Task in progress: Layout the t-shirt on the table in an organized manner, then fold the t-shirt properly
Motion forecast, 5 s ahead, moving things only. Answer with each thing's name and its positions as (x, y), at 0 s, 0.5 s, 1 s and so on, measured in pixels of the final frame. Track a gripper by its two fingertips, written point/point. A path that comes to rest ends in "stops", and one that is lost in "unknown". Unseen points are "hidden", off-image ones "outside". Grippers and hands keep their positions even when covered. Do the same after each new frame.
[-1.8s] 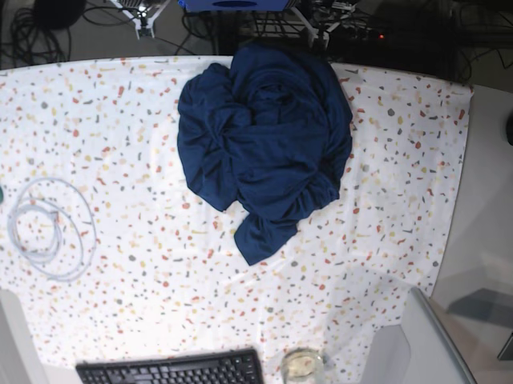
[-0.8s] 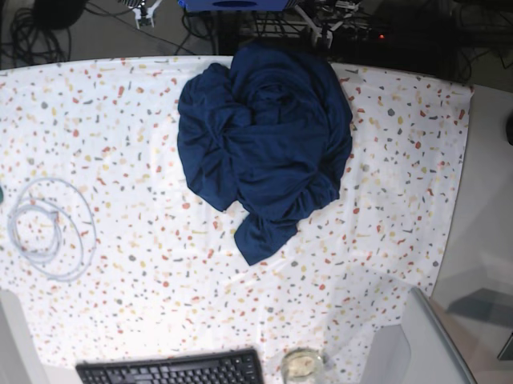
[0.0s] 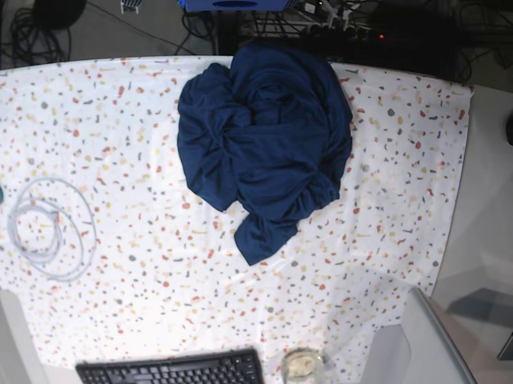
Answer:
navy blue t-shirt: (266, 144) (266, 144) (266, 144) (266, 144) (266, 144) (266, 144) (256, 144) (249, 143) (248, 143) (242, 145) (220, 157)
robot's left gripper: outside (353, 14)/(353, 14) (392, 73)/(392, 73) (444, 80)/(444, 80) (480, 74)/(480, 74) (454, 80)/(454, 80) (433, 86)/(424, 87) (434, 92)/(425, 93) stops
robot's right gripper: outside (84, 1)/(83, 1) (49, 75)/(48, 74) (221, 131)/(217, 132) (269, 102)/(232, 126) (213, 131)/(213, 132) (107, 151)/(106, 151) (226, 120)/(192, 135) (251, 131)/(222, 148) (203, 156)/(202, 156) (87, 223)/(86, 223)

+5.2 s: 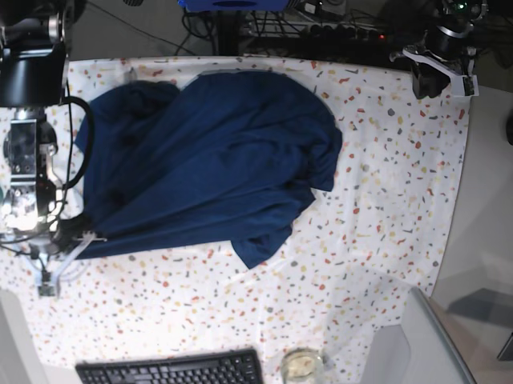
navy blue t-shirt: (208, 165) (188, 174) (186, 173) (181, 170) (178, 168) (177, 167) (179, 163) (194, 172) (201, 207) (201, 226) (201, 226)
robot's left gripper: (436, 94)/(425, 95) (441, 98)/(414, 101) (374, 130)/(344, 127) (380, 111)/(349, 106) (342, 100)/(315, 100) (296, 118)/(270, 117) (295, 113)/(294, 112) (352, 149)/(350, 149) (289, 306)/(287, 306) (368, 207)/(339, 215) (430, 109)/(430, 109)
robot's right gripper: (63, 255)/(62, 255) (64, 218)/(31, 213) (56, 161)/(47, 158) (44, 128)/(42, 127) (56, 126)/(23, 116) (61, 122)/(29, 111) (61, 110)/(60, 110) (28, 138)/(26, 138) (58, 309)/(47, 307) (73, 207)/(43, 207) (142, 207)/(112, 210)

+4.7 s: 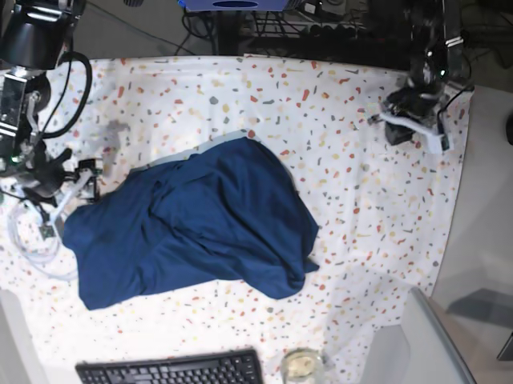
navy blue t-shirt: (201, 226) (201, 226) (201, 226) (201, 226) (200, 226) (200, 226) (200, 226) (201, 227) (201, 235) (200, 256) (203, 264)
robot's left gripper: (405, 139)/(401, 141) (432, 110)/(432, 110) (431, 108)/(431, 108) (425, 108)/(425, 108) (424, 110)/(424, 110) (424, 109)/(424, 109) (425, 109)/(425, 109) (425, 109)/(424, 109) (425, 109)/(425, 110) (423, 106)/(422, 106) (421, 100)/(421, 100)
robot's right gripper: (97, 203)/(67, 206) (139, 204)/(115, 206) (109, 207)/(108, 208) (98, 318)/(94, 318) (139, 197)/(102, 198) (118, 203)/(117, 203) (125, 213)/(90, 210) (124, 191)/(124, 191) (109, 287)/(108, 287) outside (150, 353)/(102, 357)

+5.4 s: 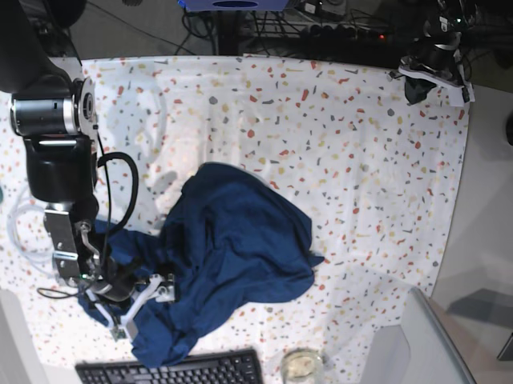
navy blue t-shirt: (207, 266) (206, 266) (209, 249) (218, 218) (236, 188) (235, 187) (235, 187) (235, 187) (235, 186) (233, 195) (233, 196)
coiled white cable: (48, 230) (48, 230) (48, 229) (48, 225) (50, 212) stops
robot's left gripper: (418, 100)/(418, 100) (287, 200)/(287, 200) (258, 197)/(258, 197) (333, 163)/(333, 163) (371, 158)/(371, 158) (413, 117)/(413, 117) (410, 110)/(410, 110) (410, 111)/(410, 111) (410, 113)/(410, 113) (412, 110)/(412, 110) (416, 98)/(416, 98)
robot's right gripper: (172, 304)/(127, 307) (86, 272)/(82, 271) (87, 237)/(86, 237) (80, 196)/(79, 197) (125, 176)/(120, 177) (206, 163)/(180, 169) (223, 171)/(190, 174) (201, 170)/(198, 170) (171, 211)/(170, 211) (160, 360)/(159, 360) (184, 203)/(147, 220)

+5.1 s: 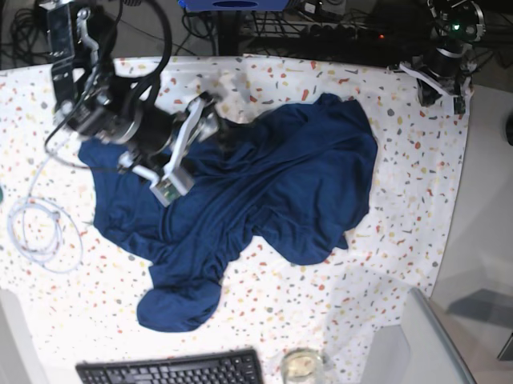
navy blue t-shirt: (232, 196) (232, 196) (232, 196) (235, 194) (238, 191) (232, 195) (227, 202) (233, 215) (233, 214) (233, 211) (233, 201)
robot's left gripper: (427, 102)/(427, 102) (390, 103)/(390, 103) (376, 108)/(353, 116) (370, 121)/(368, 122) (392, 130)/(390, 130) (403, 154)/(402, 154) (379, 206)/(378, 206) (373, 213)/(372, 213) (376, 174)/(375, 175) (376, 170)/(374, 170) (386, 194)/(384, 195)
robot's right gripper: (227, 157)/(192, 176) (163, 136)/(161, 136) (125, 141)/(124, 141) (107, 143)/(75, 139) (122, 143)/(114, 142) (80, 133)/(78, 133) (82, 202)/(80, 201) (118, 221)/(80, 218) (207, 138)/(170, 145) (235, 148)/(198, 154) (204, 119)/(203, 119)

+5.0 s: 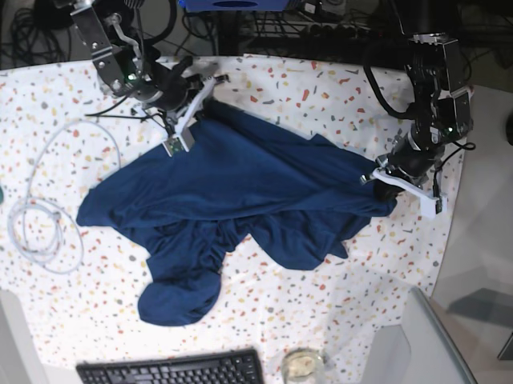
navy blue t-shirt: (233, 201) (234, 221) (230, 224) (227, 225) (227, 223) (227, 222) (227, 222) (227, 220) (230, 215) (227, 201) (224, 191)
robot's left gripper: (386, 194)/(384, 195) (384, 217)/(382, 217) (354, 229)/(352, 230) (360, 208)/(359, 208) (356, 185)/(355, 185) (357, 179)/(355, 180) (358, 184)/(356, 185) (358, 180)/(357, 180) (358, 177)/(356, 178) (368, 169)/(366, 169) (381, 132)/(379, 132)
robot's right gripper: (204, 119)/(203, 119) (183, 188)/(182, 188) (159, 242)/(157, 242) (245, 176)/(203, 186) (255, 183)/(216, 190) (253, 192)/(238, 193) (234, 164)/(234, 164) (260, 192)/(226, 194) (233, 172)/(233, 172) (146, 127)/(146, 127) (23, 131)/(23, 131)

